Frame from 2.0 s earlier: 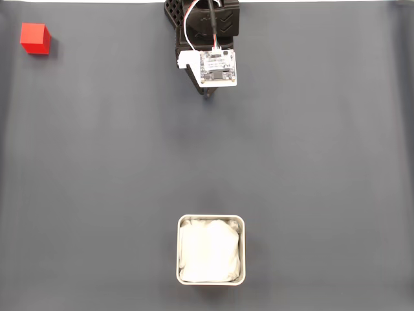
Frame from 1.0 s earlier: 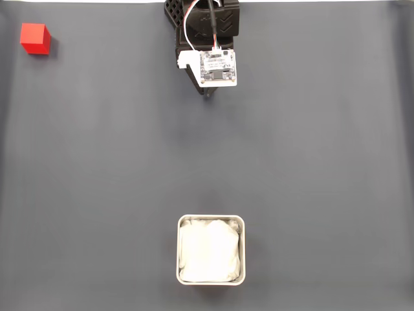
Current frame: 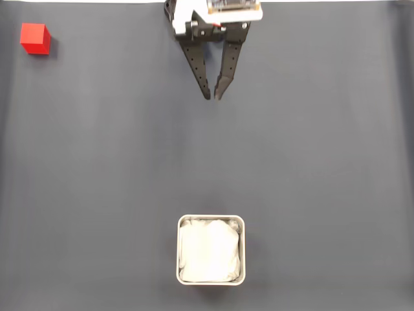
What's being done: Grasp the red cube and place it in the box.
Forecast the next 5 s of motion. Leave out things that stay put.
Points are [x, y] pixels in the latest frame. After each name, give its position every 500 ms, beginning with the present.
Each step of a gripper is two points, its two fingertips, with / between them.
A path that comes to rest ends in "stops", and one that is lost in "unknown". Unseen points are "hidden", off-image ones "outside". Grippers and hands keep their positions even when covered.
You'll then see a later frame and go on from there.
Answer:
black robot gripper: [208, 99]/[217, 99] [188, 94]/[198, 96] [158, 93]/[167, 98] [135, 83]/[142, 88] [112, 72]/[117, 79] [96, 61]/[101, 68] [77, 45]/[81, 53] [59, 33]/[61, 41] [44, 23]/[45, 32] [29, 14]/[29, 23] [20, 8]/[19, 18]

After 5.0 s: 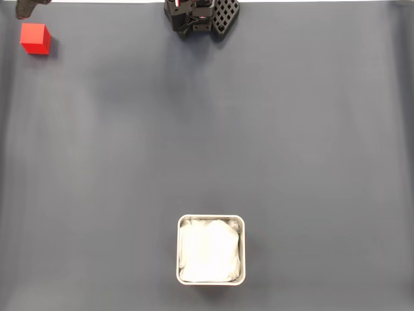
black robot gripper: [20, 8]/[19, 18] [21, 3]/[18, 25] [24, 4]/[20, 34] [27, 6]/[21, 43] [29, 9]/[23, 50] [32, 12]/[26, 56] [35, 16]/[28, 60] [37, 19]/[30, 63] [39, 23]/[33, 66] [40, 25]/[34, 67] [41, 26]/[35, 68]

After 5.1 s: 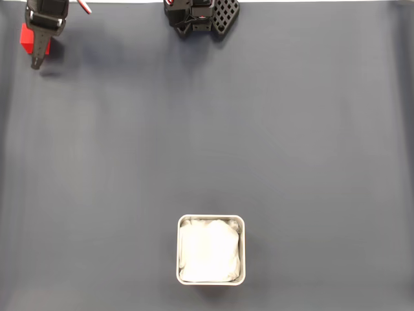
red cube: [36, 39] [36, 34] [35, 33] [32, 32] [16, 38] [6, 68] [12, 101] [28, 135] [60, 166] [97, 189] [129, 208]
black robot gripper: [41, 27]/[35, 69] [41, 26]/[37, 52] [41, 26]/[37, 51] [38, 25]/[33, 51] [21, 29]/[18, 57] [5, 59]/[10, 87] [8, 96]/[21, 121] [23, 132]/[43, 155] [51, 165]/[78, 184] [85, 190]/[116, 205] [114, 210]/[149, 222]

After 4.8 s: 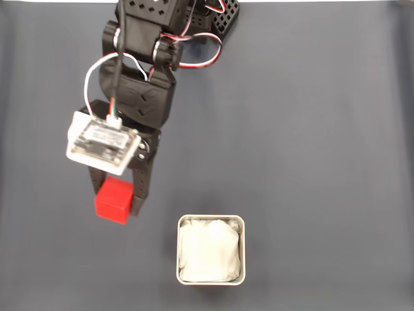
red cube: [115, 200] [151, 219] [177, 232] [194, 239] [206, 245] [211, 247] [213, 247] [211, 260] stops
black robot gripper: [100, 201]/[135, 215] [136, 223]/[170, 232] [161, 236]/[196, 244] [177, 244]/[213, 250] [188, 250]/[223, 255] [193, 252]/[229, 256] [195, 253]/[231, 257] [196, 255]/[288, 237] [195, 259]/[296, 235] [195, 260]/[296, 235] [203, 219]/[266, 204]

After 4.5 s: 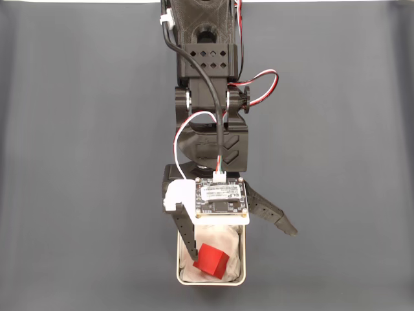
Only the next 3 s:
black robot gripper: [195, 260]/[296, 235] [203, 219]/[266, 204] [212, 178]/[236, 174] [209, 137]/[217, 138] [204, 115]/[210, 116] [202, 104]/[208, 106] [200, 94]/[206, 97]

